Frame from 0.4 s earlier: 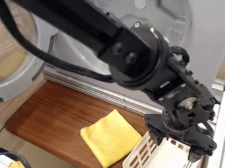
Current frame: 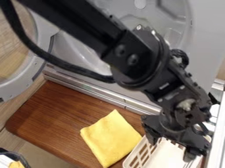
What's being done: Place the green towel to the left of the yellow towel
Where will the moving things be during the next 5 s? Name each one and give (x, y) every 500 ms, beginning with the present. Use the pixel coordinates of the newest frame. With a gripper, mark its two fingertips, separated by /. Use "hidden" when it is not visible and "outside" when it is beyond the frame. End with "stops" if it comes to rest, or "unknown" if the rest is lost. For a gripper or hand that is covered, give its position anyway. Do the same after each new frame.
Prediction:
green towel: hidden hidden hidden (136, 62) (135, 62) (135, 62) (134, 59) (118, 57) (98, 77) (90, 91) (82, 104)
black robot gripper: (153, 144)/(186, 161) (144, 124)/(176, 137) (135, 104)/(165, 112) (127, 84)/(155, 88) (128, 82)/(149, 83) (133, 83)/(144, 84) (135, 81)/(140, 82) (120, 77)/(126, 77) (97, 98)/(103, 99) (90, 110)/(96, 110) (83, 122)/(89, 121)

